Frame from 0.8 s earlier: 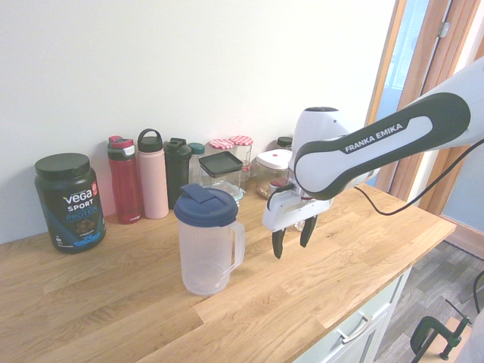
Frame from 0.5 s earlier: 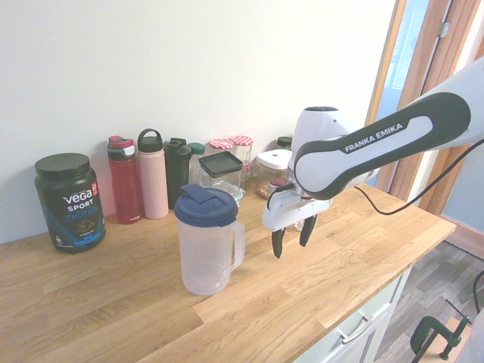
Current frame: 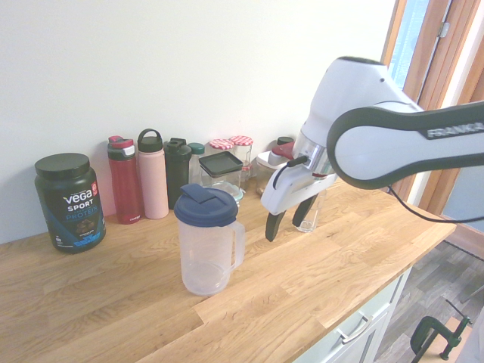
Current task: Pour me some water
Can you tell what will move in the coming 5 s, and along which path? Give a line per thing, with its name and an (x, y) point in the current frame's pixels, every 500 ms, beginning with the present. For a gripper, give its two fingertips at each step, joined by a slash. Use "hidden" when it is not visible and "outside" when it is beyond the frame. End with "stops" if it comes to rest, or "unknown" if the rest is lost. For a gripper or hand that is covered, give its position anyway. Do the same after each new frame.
clear plastic pitcher with blue lid: (207, 240) (207, 240) (207, 240) (206, 237) (205, 236) (235, 227) (289, 213) (359, 204) (388, 200) (378, 188) (371, 169)
robot gripper: (270, 241)/(296, 226) (243, 248)/(271, 231) (216, 254)/(246, 236) (219, 251)/(241, 235) (224, 246)/(232, 239) (256, 236)/(264, 230) (315, 220)/(320, 215) (387, 202)/(388, 196) (415, 191)/(412, 185) (401, 174)/(397, 170) (387, 152)/(383, 149)

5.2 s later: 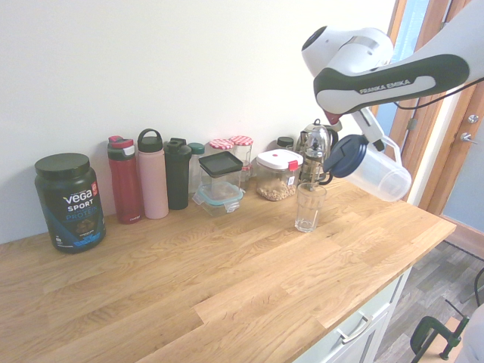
clear plastic pitcher with blue lid: (368, 167) (355, 169) (355, 171) (359, 173) (350, 185) (258, 221) (211, 217) (200, 223) (194, 230) stops
robot gripper: (381, 150)/(377, 147) (366, 153)/(362, 150) (368, 155)/(364, 152) (379, 154)/(375, 151) (377, 169)/(373, 163) (286, 214)/(290, 209) (230, 226)/(238, 222) (215, 234)/(225, 229) (207, 242)/(219, 235) (208, 239)/(222, 233) (208, 237)/(224, 231)

